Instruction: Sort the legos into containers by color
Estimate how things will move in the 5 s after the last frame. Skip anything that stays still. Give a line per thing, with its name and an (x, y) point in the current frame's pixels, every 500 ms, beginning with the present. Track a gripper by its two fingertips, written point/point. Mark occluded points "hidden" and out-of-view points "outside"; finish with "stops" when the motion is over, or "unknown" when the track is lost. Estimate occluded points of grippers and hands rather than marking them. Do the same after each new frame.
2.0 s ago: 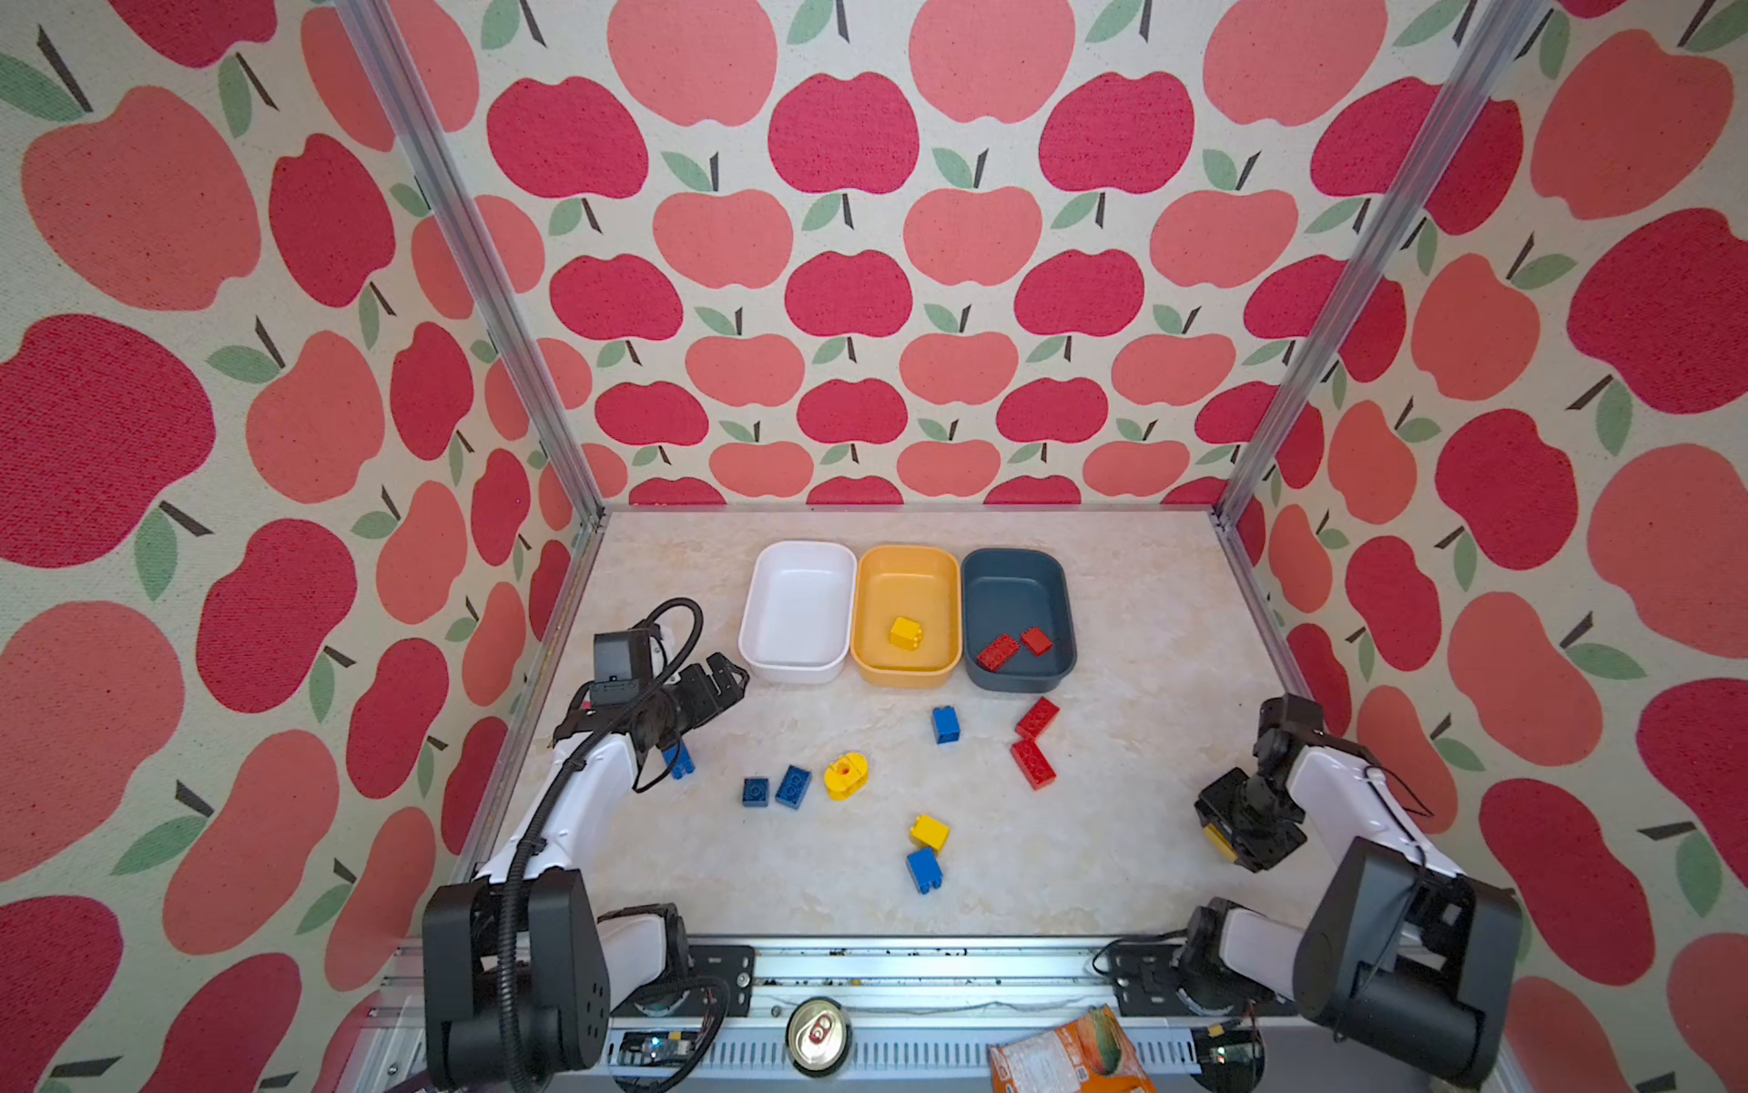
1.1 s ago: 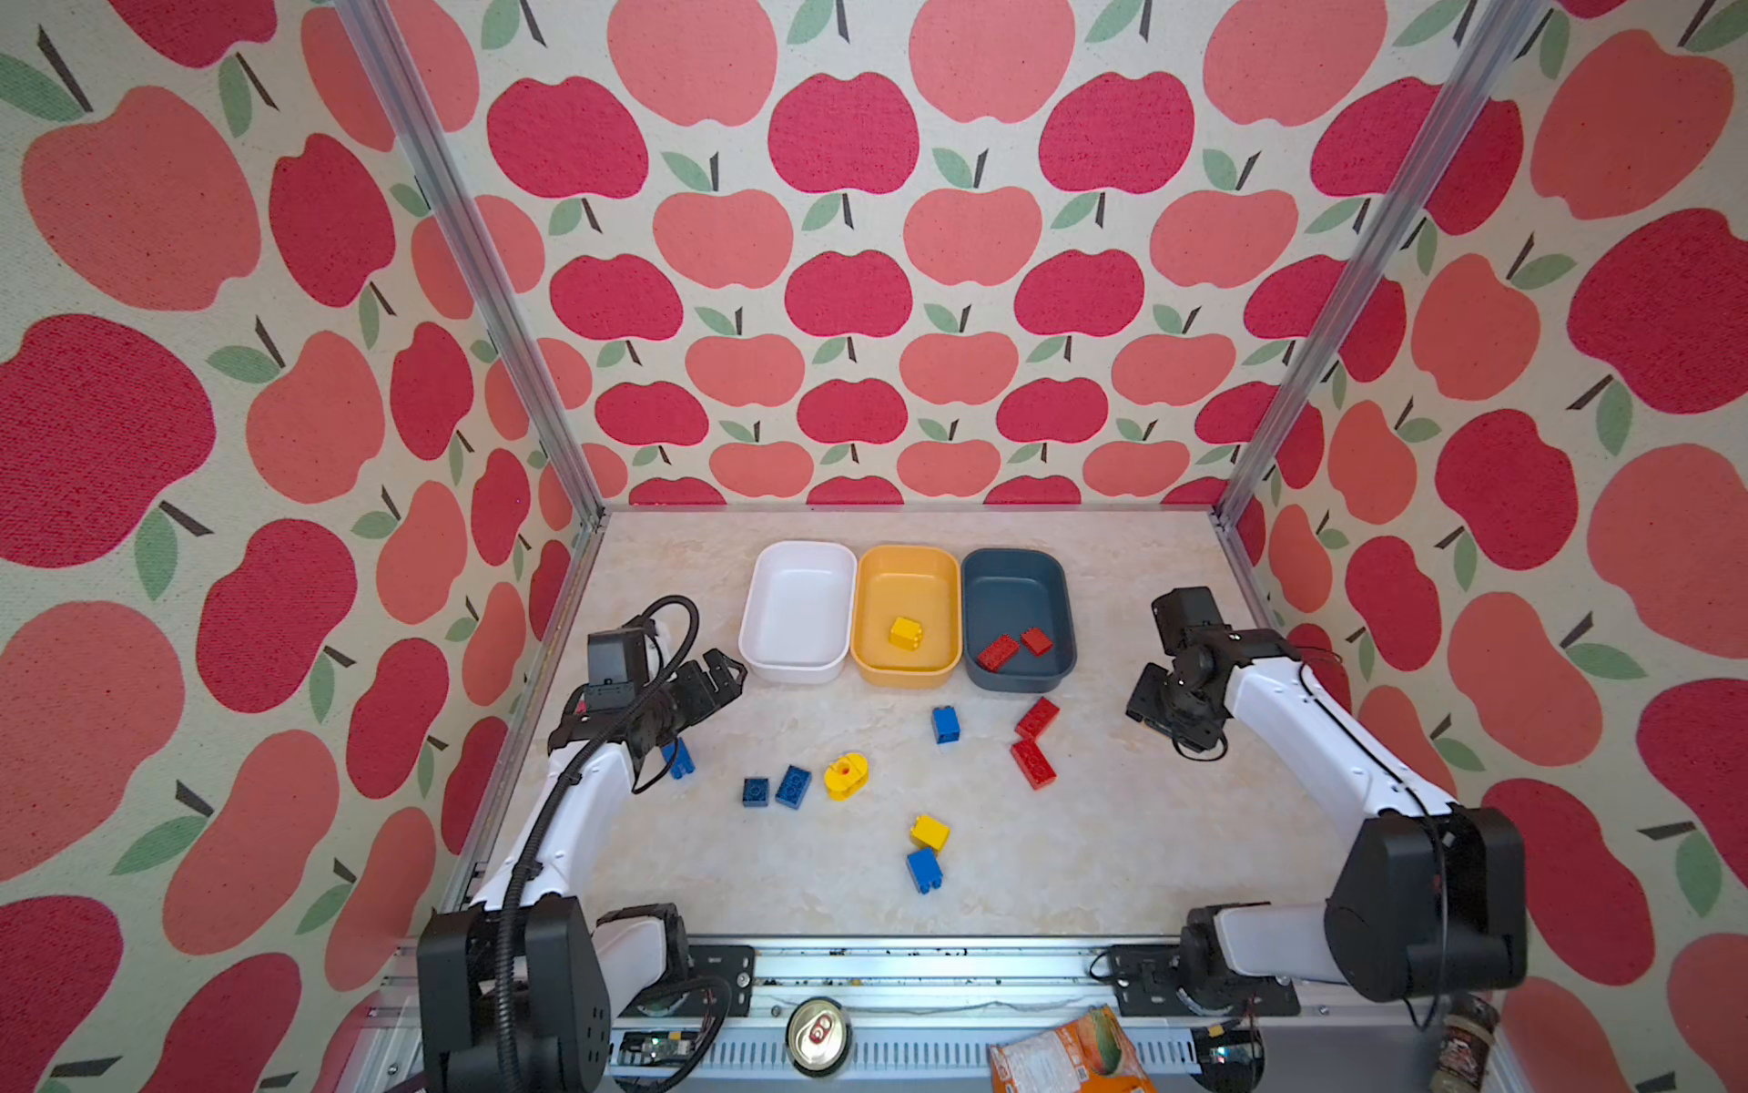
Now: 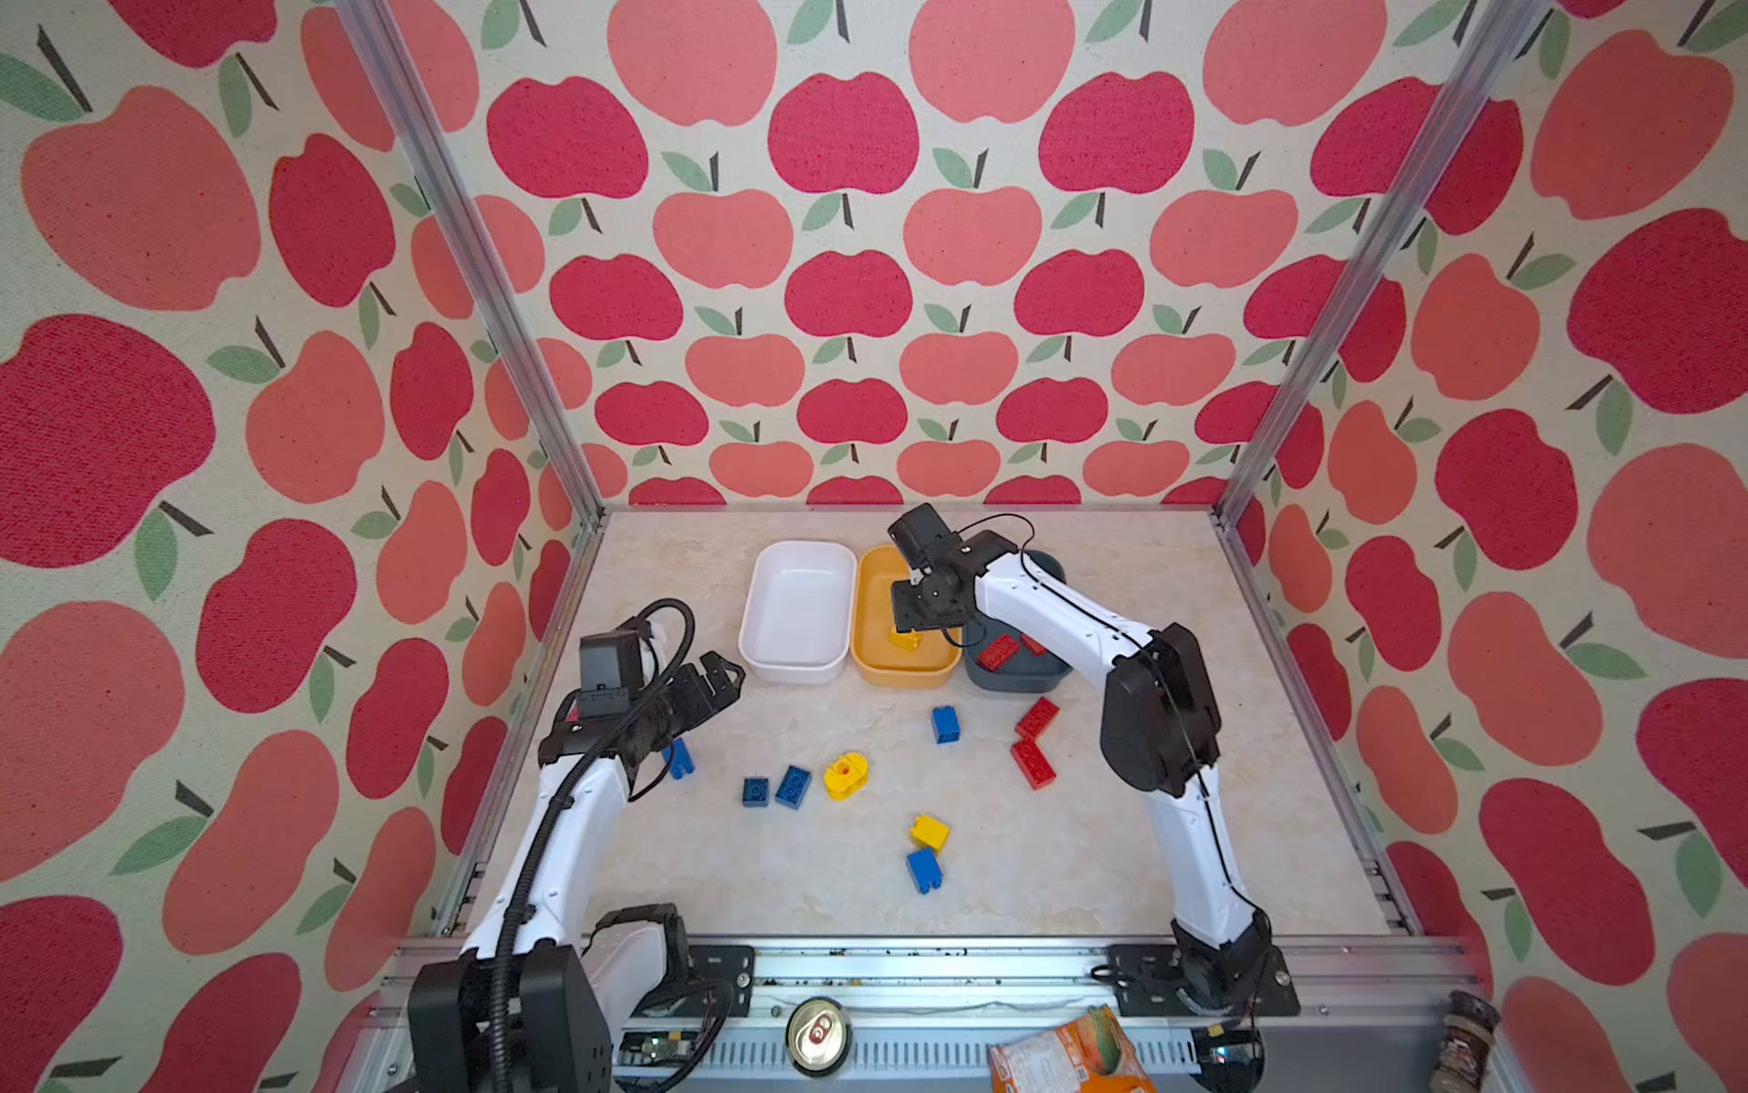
left gripper: (713, 653)/(743, 678) (719, 657)/(748, 683) (718, 669)/(746, 702) (705, 683)/(732, 724) (688, 710)/(717, 738) (661, 766)/(702, 748) (664, 767)/(701, 751) (676, 753)/(705, 739) (715, 695)/(742, 684) (765, 628)/(793, 623) (786, 624)/(816, 621)
right gripper: (899, 598)/(904, 626) (893, 580)/(898, 609) (893, 567)/(897, 606) (908, 574)/(911, 615) (946, 623)/(946, 666) (979, 640)/(970, 683) (989, 643)/(980, 684) (997, 649)/(986, 689) stops

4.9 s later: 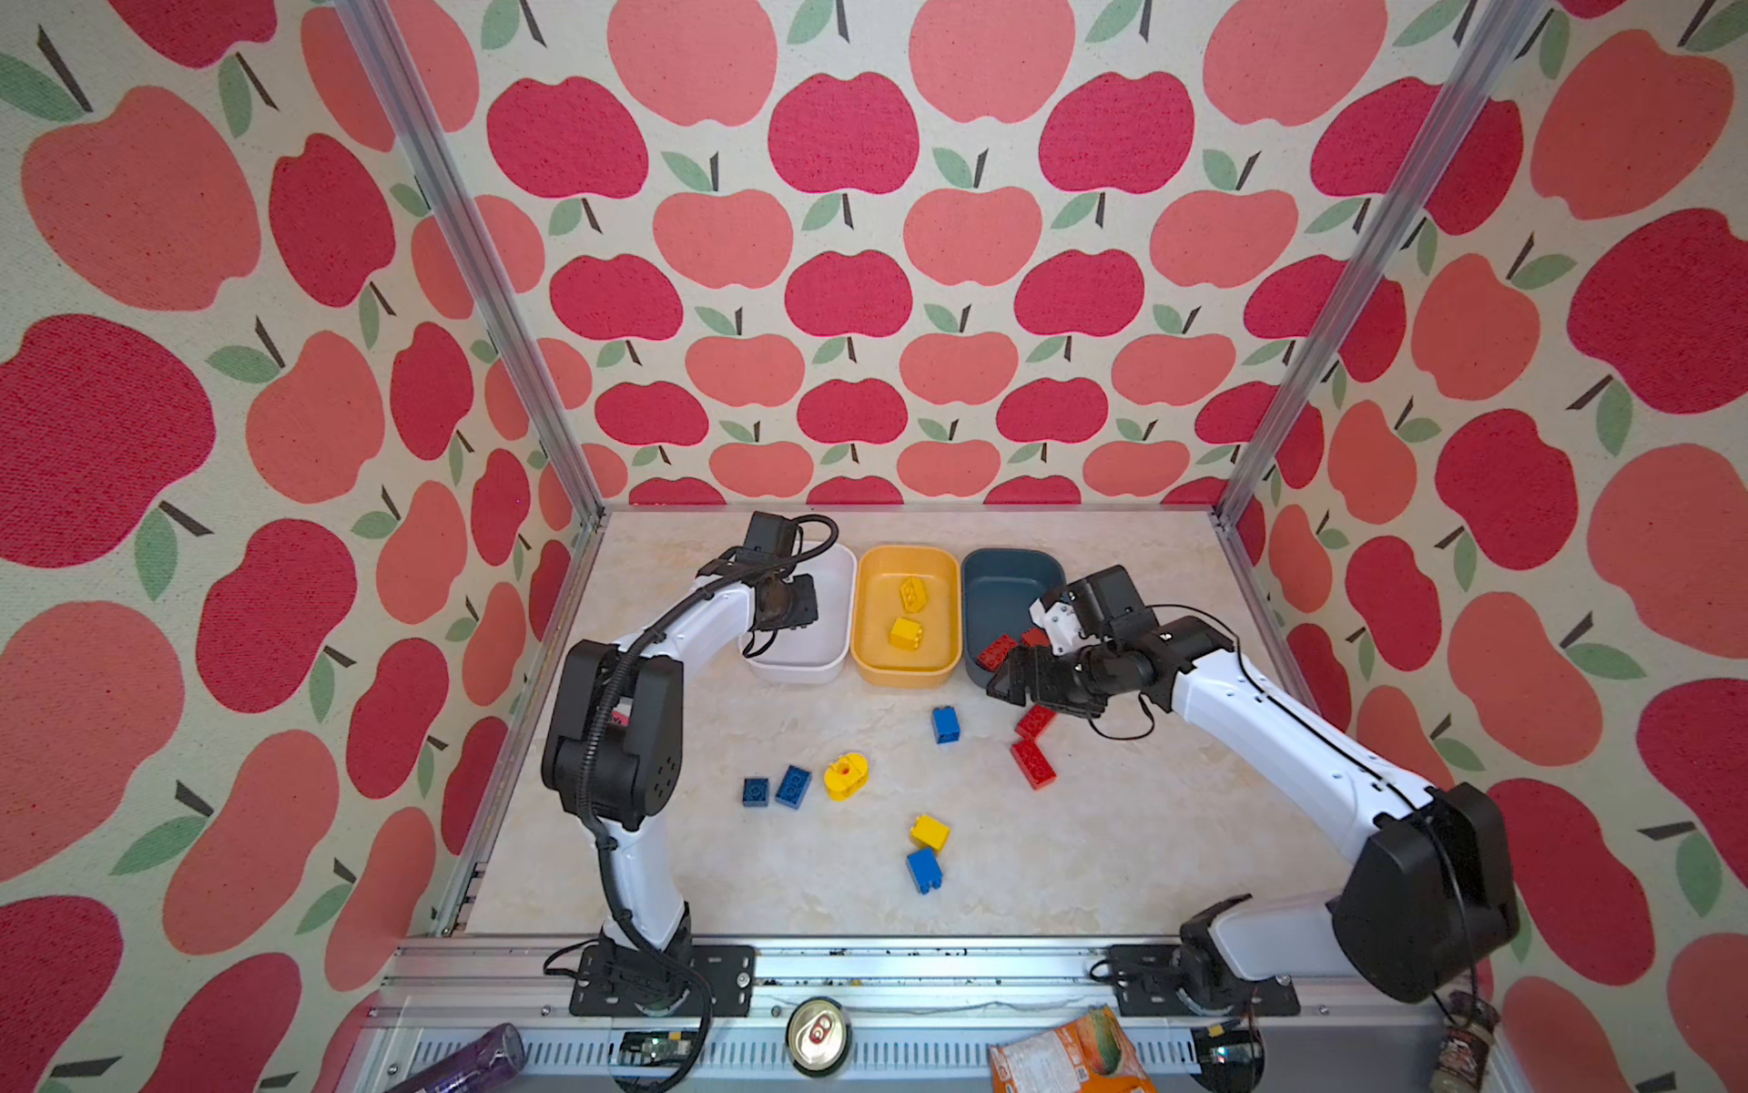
left gripper: (787, 623)/(814, 620) (784, 626)/(822, 623) (792, 631)/(833, 626) (776, 711)/(818, 704) (760, 777)/(803, 771) (746, 786)/(786, 781) (738, 792)/(775, 787) (739, 791)/(772, 785) (740, 790)/(770, 784) (752, 726)/(780, 722) (763, 662)/(791, 659)

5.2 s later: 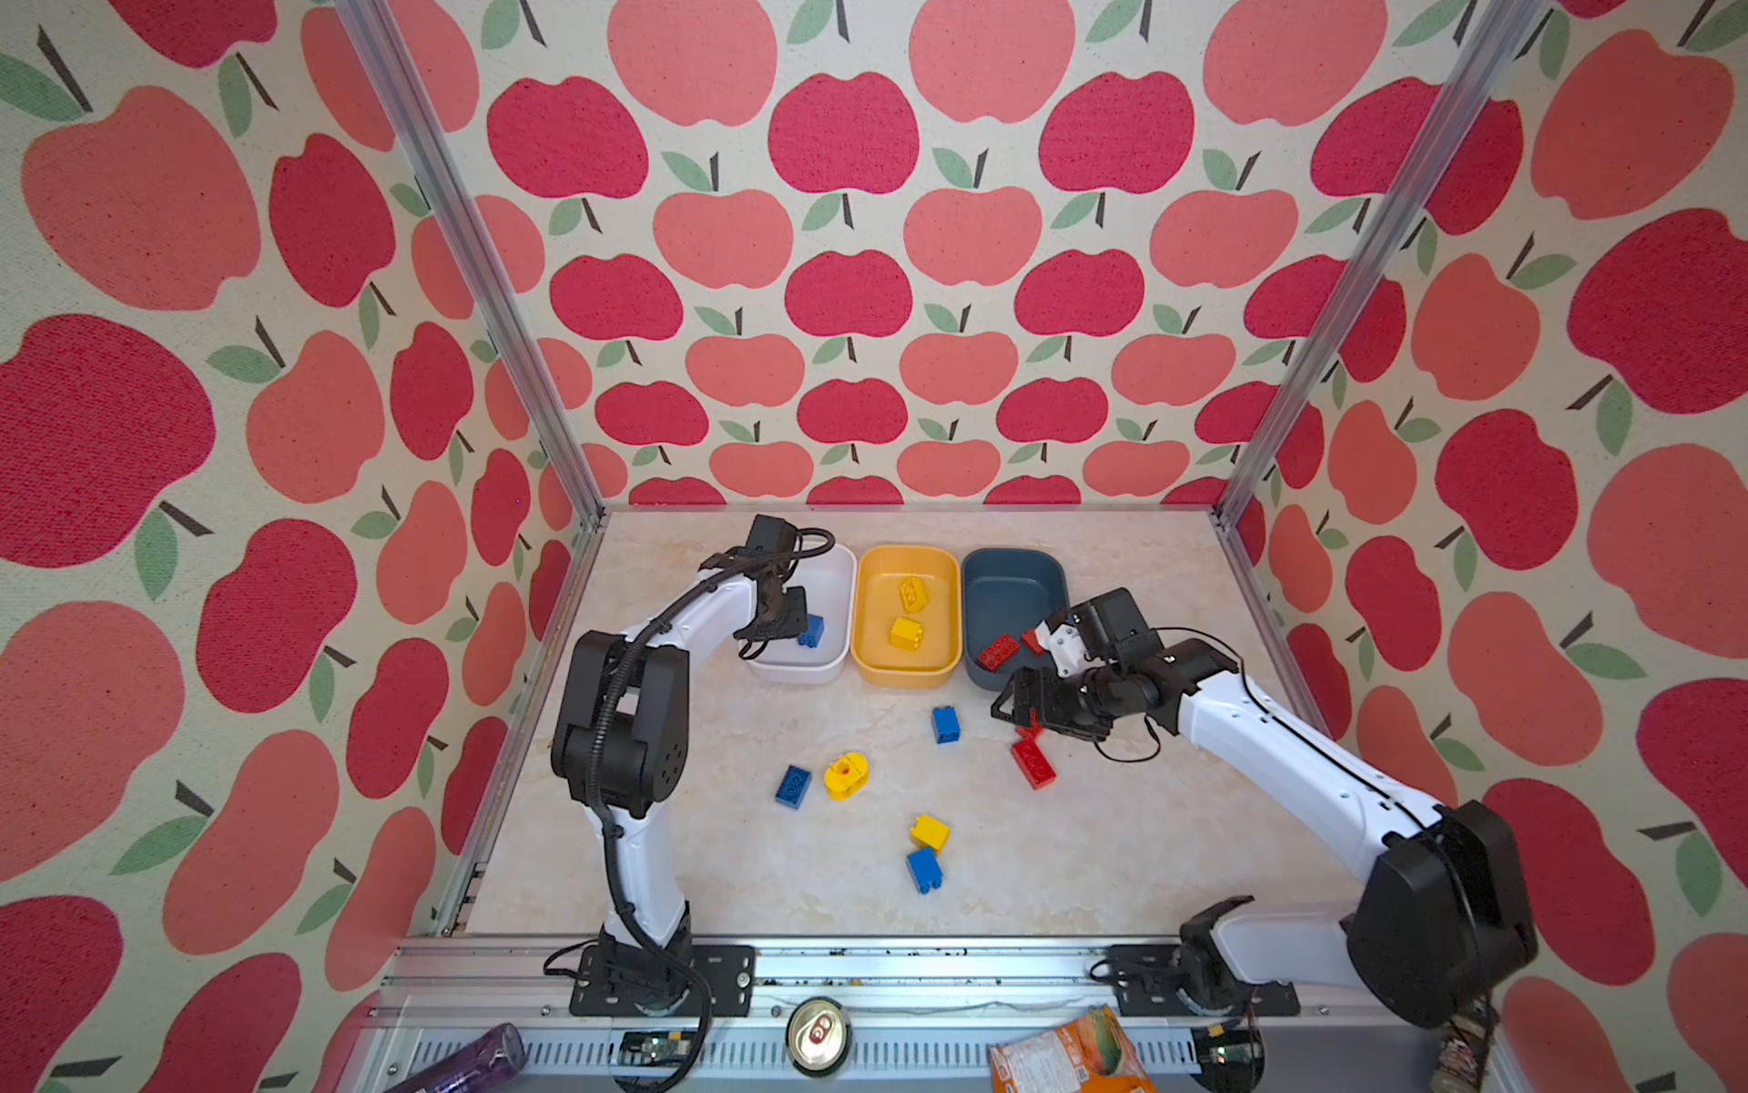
long red lego brick: (1032, 762) (1032, 762) (1032, 762) (1032, 762) (1033, 763) (1035, 763) (1035, 760) hidden hidden (991, 607) (991, 607)
left gripper: (768, 637)/(795, 634) (768, 634)/(811, 628) (773, 634)/(814, 620) (797, 615)/(814, 659) (797, 617)/(814, 662) (797, 620)/(814, 664) (796, 621)/(814, 665) (795, 624)/(814, 668) (795, 626)/(814, 669) (797, 633)/(815, 677) (800, 666)/(816, 708)
right gripper: (1011, 678)/(994, 716) (1016, 683)/(1002, 721) (1016, 705)/(1008, 743) (1011, 751)/(1046, 768) (1019, 768)/(1048, 757) (1024, 771)/(1046, 755) (1022, 730)/(1044, 714) (1010, 651)/(1032, 638) (989, 607)/(1016, 594) (980, 600)/(1016, 592) (984, 598)/(1008, 611)

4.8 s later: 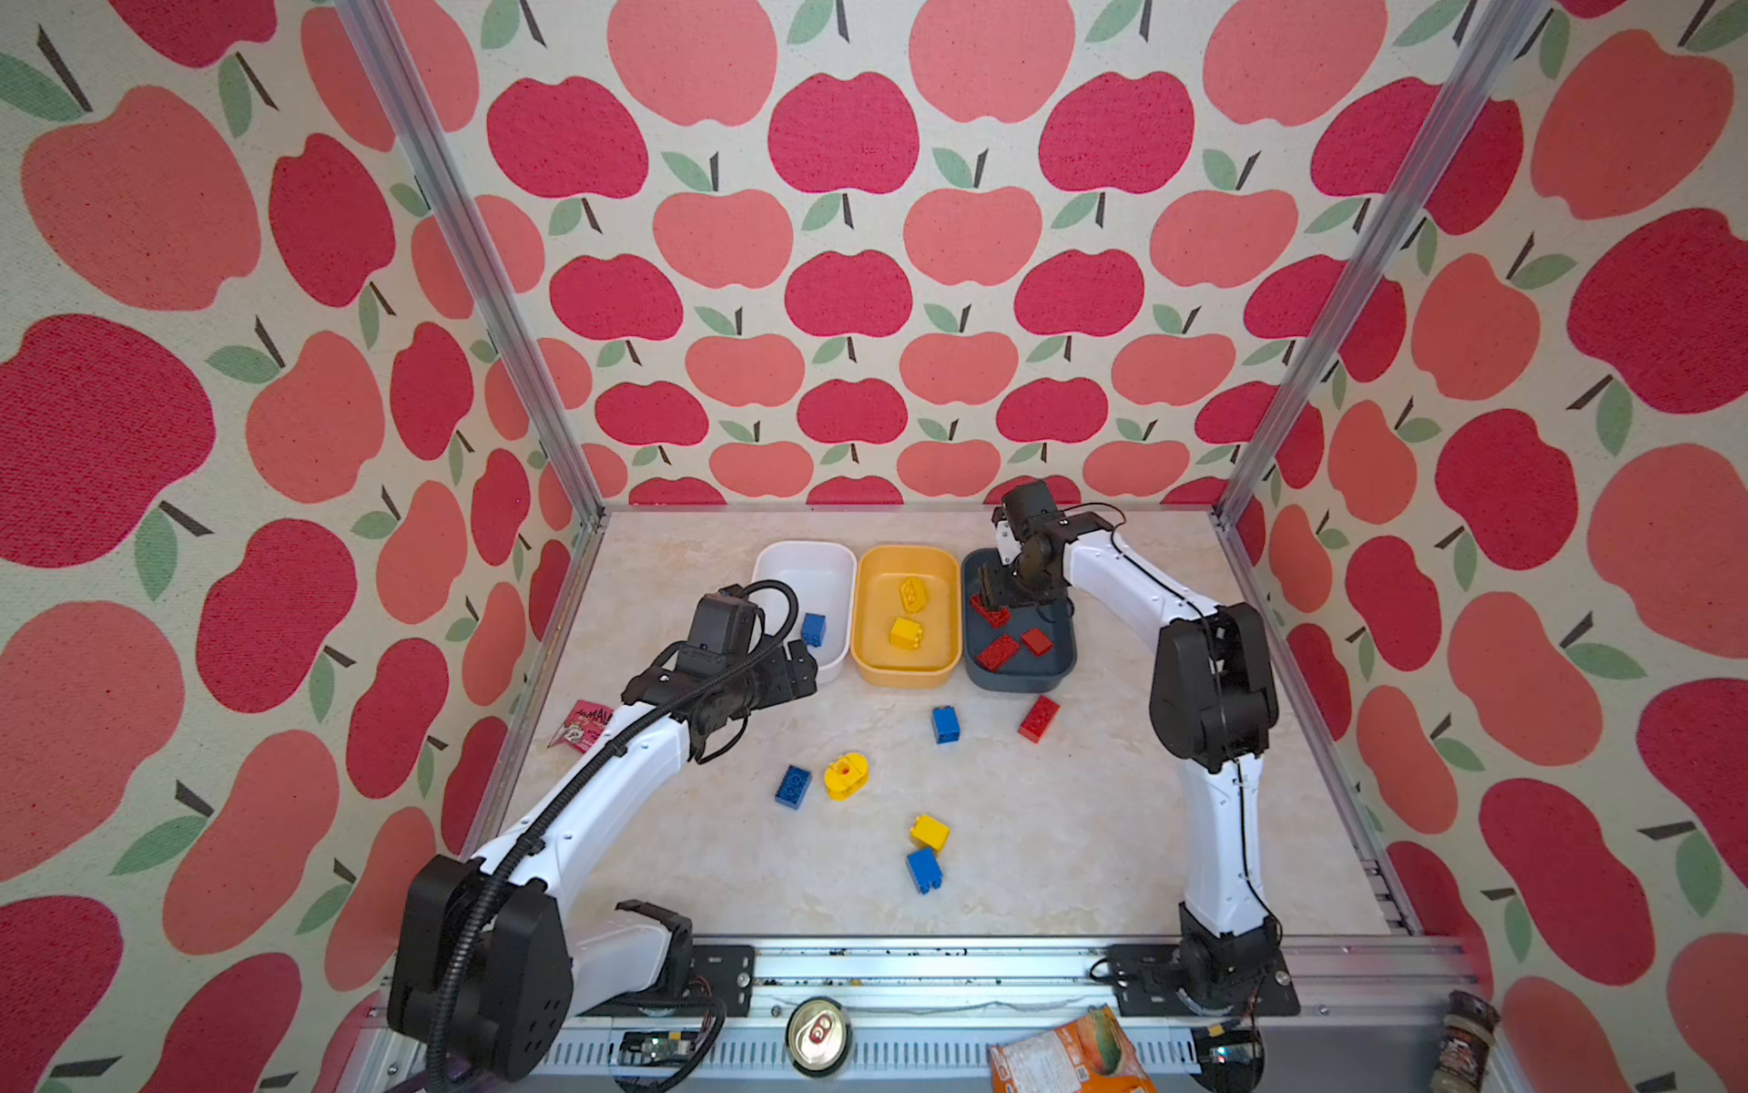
long dark blue lego brick: (792, 787) (792, 787) (792, 787) (792, 787) (792, 787) (792, 781) hidden hidden hidden (789, 609) (789, 609)
left gripper: (800, 645)/(817, 689) (800, 697)/(814, 738) (781, 764)/(814, 768) (774, 789)/(813, 787) (777, 788)/(810, 787) (778, 772)/(808, 772) (776, 683)/(803, 680) (778, 612)/(806, 609) (776, 609)/(803, 607) (770, 612)/(811, 609) (778, 620)/(816, 612)
right gripper: (980, 598)/(1016, 596) (989, 598)/(997, 634) (1010, 642)/(1008, 677) (1019, 659)/(1011, 695) (1023, 661)/(1013, 698) (1027, 667)/(1016, 705) (1030, 667)/(1016, 705) (1030, 669)/(1016, 708) (1030, 669)/(1016, 708) (1030, 672)/(1013, 708) (1035, 688)/(1023, 726)

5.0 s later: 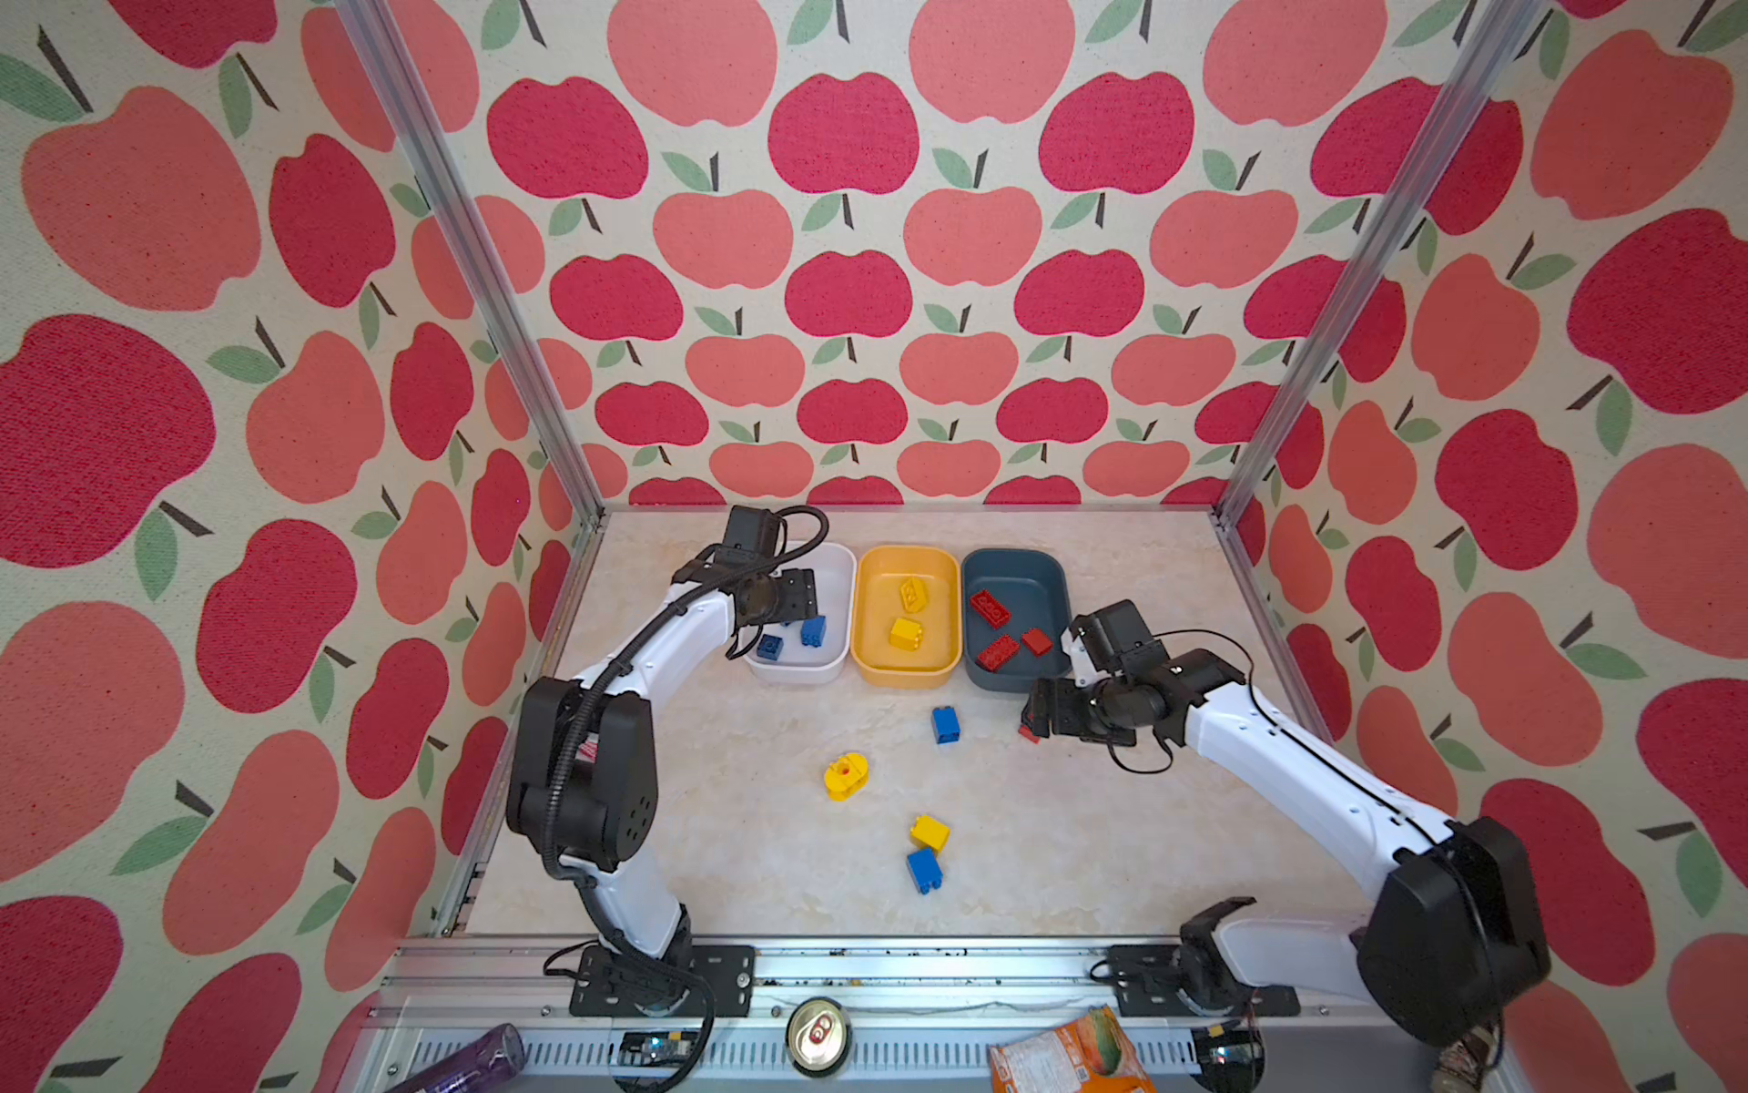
red lego brick: (1038, 719) (1038, 719) (1038, 719) (1038, 719) hidden hidden hidden hidden hidden (1024, 615) (1024, 615)
left gripper: (778, 620)/(817, 612) (793, 603)/(814, 636) (800, 604)/(816, 644) (800, 604)/(817, 645) (800, 604)/(817, 645) (800, 604)/(817, 645) (800, 608)/(817, 649) (800, 618)/(815, 661) (804, 627)/(820, 669) (810, 633)/(824, 676) (826, 658)/(837, 703)
right gripper: (1035, 689)/(1024, 727) (1028, 698)/(1034, 734) (1020, 709)/(1047, 733) (1023, 713)/(1049, 730) (1024, 718)/(1049, 735) (1024, 721)/(1049, 737) (1024, 676)/(1049, 691) (1021, 634)/(1046, 643) (1012, 619)/(1040, 624) (1013, 609)/(1043, 614) (1016, 597)/(1050, 614)

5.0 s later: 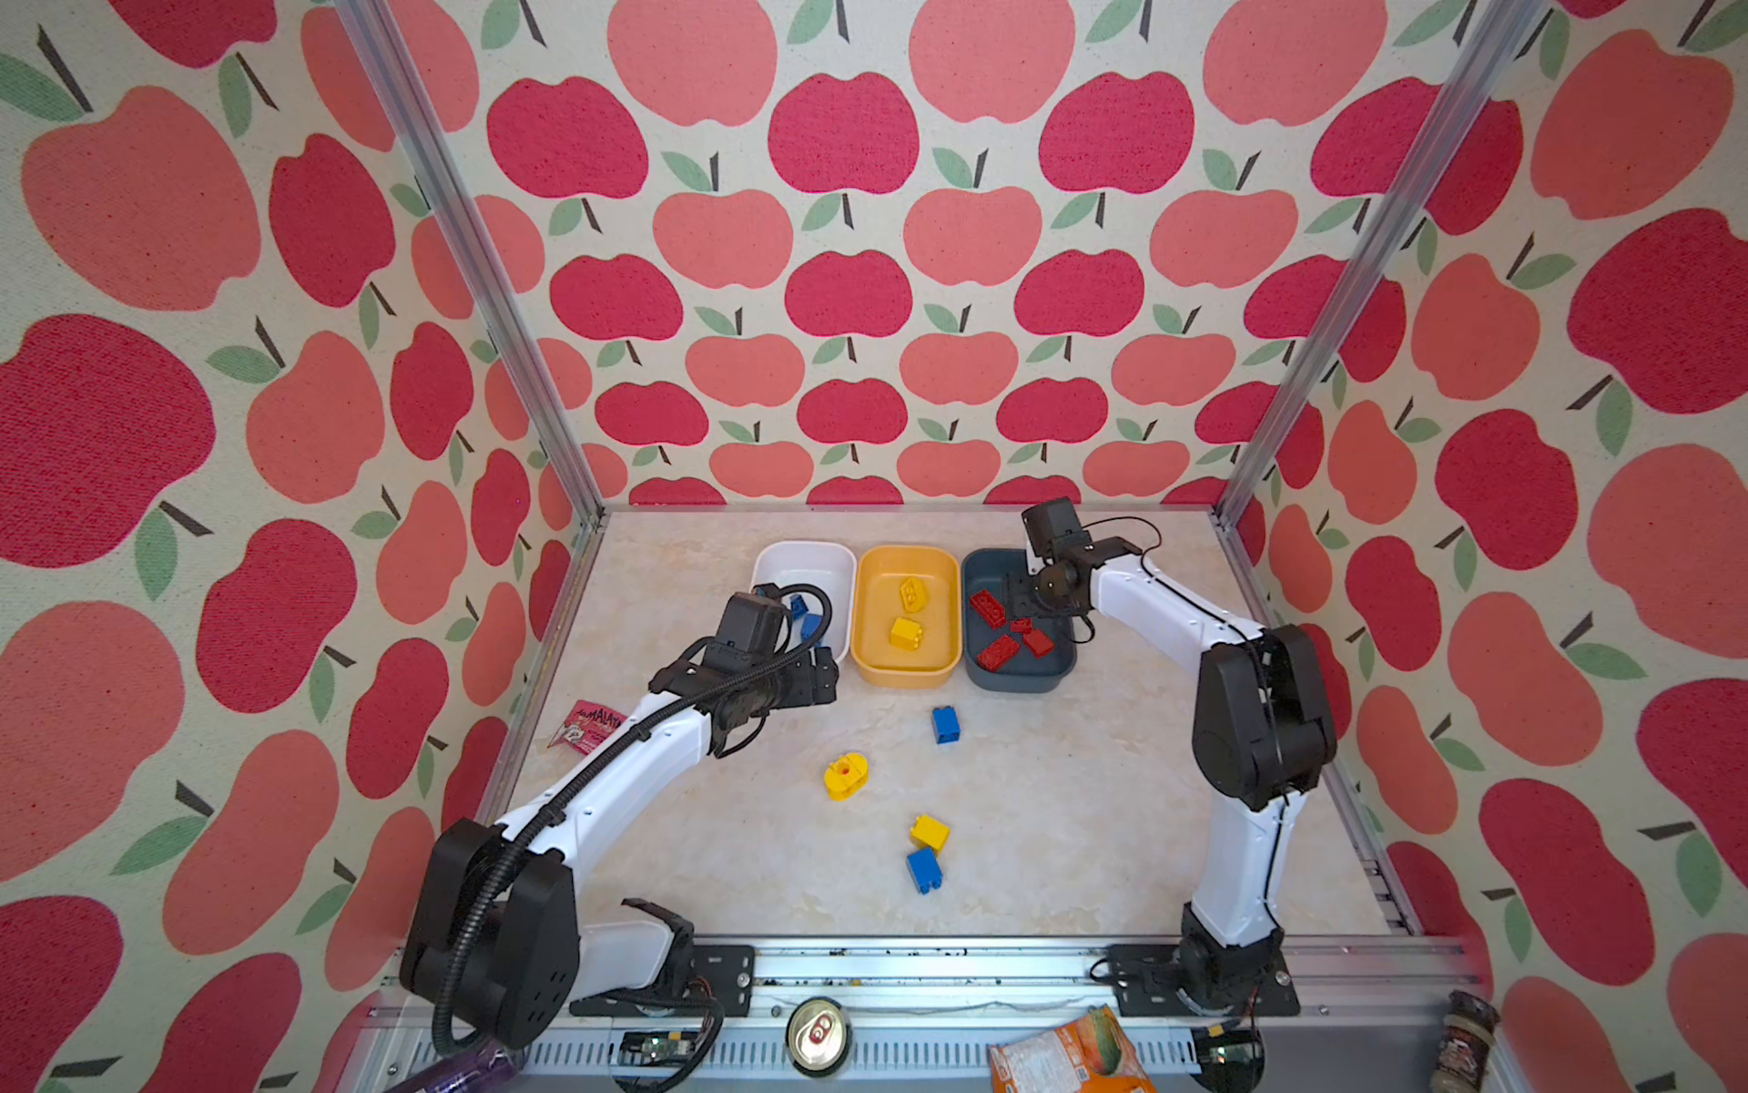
yellow lego brick with red mark: (847, 776) (847, 776) (847, 776) (847, 776) (847, 776) hidden hidden hidden hidden hidden (882, 612)
left gripper: (825, 653)/(836, 700) (836, 724)/(859, 751) (832, 766)/(863, 785) (831, 771)/(862, 790) (833, 769)/(860, 788) (833, 760)/(860, 776) (843, 708)/(873, 721) (860, 647)/(889, 657) (869, 609)/(897, 617) (869, 600)/(902, 608) (866, 598)/(907, 607)
right gripper: (1016, 596)/(1052, 612) (1014, 615)/(1024, 649) (1028, 643)/(1025, 683) (1040, 654)/(1031, 693) (1044, 657)/(1036, 697) (1047, 662)/(1039, 703) (1044, 670)/(1036, 710) stops

